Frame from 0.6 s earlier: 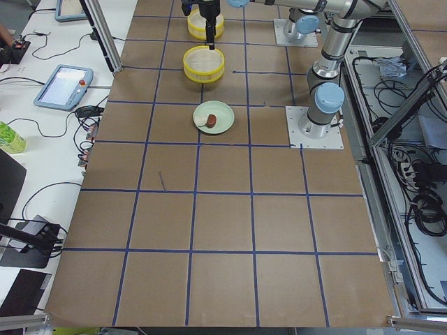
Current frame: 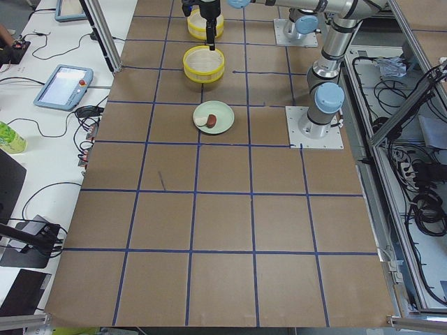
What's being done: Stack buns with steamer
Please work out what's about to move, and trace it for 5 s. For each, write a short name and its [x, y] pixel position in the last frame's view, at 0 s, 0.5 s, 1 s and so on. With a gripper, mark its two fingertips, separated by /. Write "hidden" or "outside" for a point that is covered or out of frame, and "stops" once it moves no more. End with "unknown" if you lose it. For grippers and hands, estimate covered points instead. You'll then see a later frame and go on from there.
white bun: [201, 121] [201, 121] [201, 121] [200, 120] [194, 110] [196, 87] [201, 57] [203, 62] hidden hidden hidden
yellow steamer tier: [205, 24] [205, 24] [205, 24] [205, 24] [205, 24] [205, 24] [205, 24] [204, 18] [201, 15] [200, 23] [200, 34]
left gripper: [212, 50]/[212, 47] [205, 82]/[204, 78] [198, 114]/[197, 109] [201, 123]/[200, 117] [196, 112]/[196, 107] [198, 88]/[198, 84] [203, 59]/[203, 55] [203, 65]/[203, 60] [203, 89]/[203, 84] [203, 103]/[204, 98] [205, 113]/[205, 107]
right gripper: outside outside outside [206, 6]/[206, 2] [208, 14]/[208, 10] [208, 16]/[208, 12] [208, 15]/[208, 13] [207, 10]/[207, 7] [204, 7]/[204, 4] [204, 14]/[204, 11] [206, 25]/[206, 22]

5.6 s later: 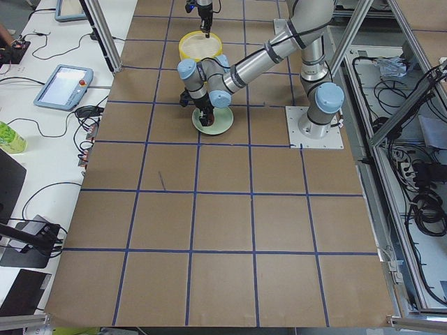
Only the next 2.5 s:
brown bun: [210, 120] [206, 95] [202, 70] [198, 48] [188, 51] [189, 52]
left gripper: [206, 125]/[207, 118] [203, 99]/[205, 93] [201, 73]/[202, 68] [199, 51]/[199, 46] [203, 54]/[203, 49] [209, 48]/[208, 43]

